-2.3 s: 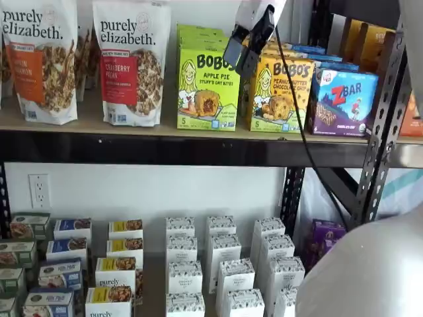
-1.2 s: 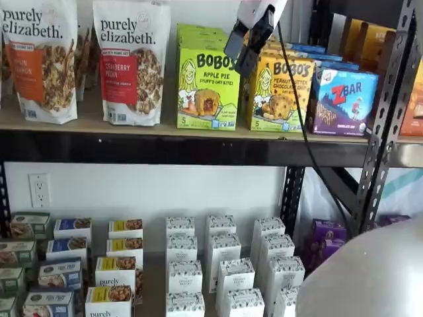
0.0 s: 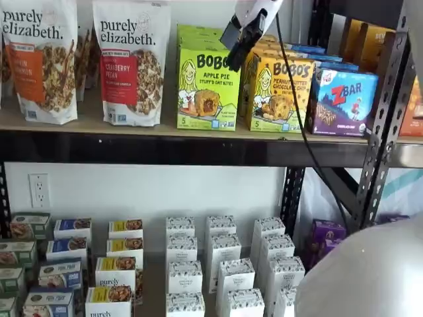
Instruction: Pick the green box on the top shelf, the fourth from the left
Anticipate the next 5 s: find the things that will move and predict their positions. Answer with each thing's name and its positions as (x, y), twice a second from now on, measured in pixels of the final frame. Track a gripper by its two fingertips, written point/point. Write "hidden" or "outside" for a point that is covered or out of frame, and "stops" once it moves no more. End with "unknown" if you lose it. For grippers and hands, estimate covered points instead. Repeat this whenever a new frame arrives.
robot gripper: (232, 69)/(224, 46) (230, 62)/(223, 39) (228, 57)/(222, 35) (226, 57)/(220, 35) (226, 59)/(219, 37) (226, 64)/(219, 42) (227, 68)/(219, 45) (227, 72)/(220, 47) (226, 75)/(220, 48) (224, 79)/(220, 49) (224, 78)/(220, 53)

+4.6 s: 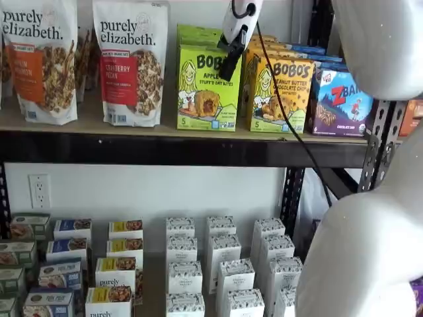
green Bobo's apple pie box: (209, 88) (209, 88) (209, 88) (209, 87) (208, 85) (208, 84) (211, 83) (215, 81) (220, 84) (228, 89) (237, 95)
robot gripper: (224, 79)/(220, 49) (223, 78)/(220, 54) (223, 77)/(220, 60) (223, 76)/(220, 62) (222, 75)/(220, 62) (222, 73)/(220, 61) (224, 72)/(222, 60) (229, 69)/(227, 57) (234, 71)/(231, 59) (242, 74)/(239, 63) (251, 79)/(248, 67)

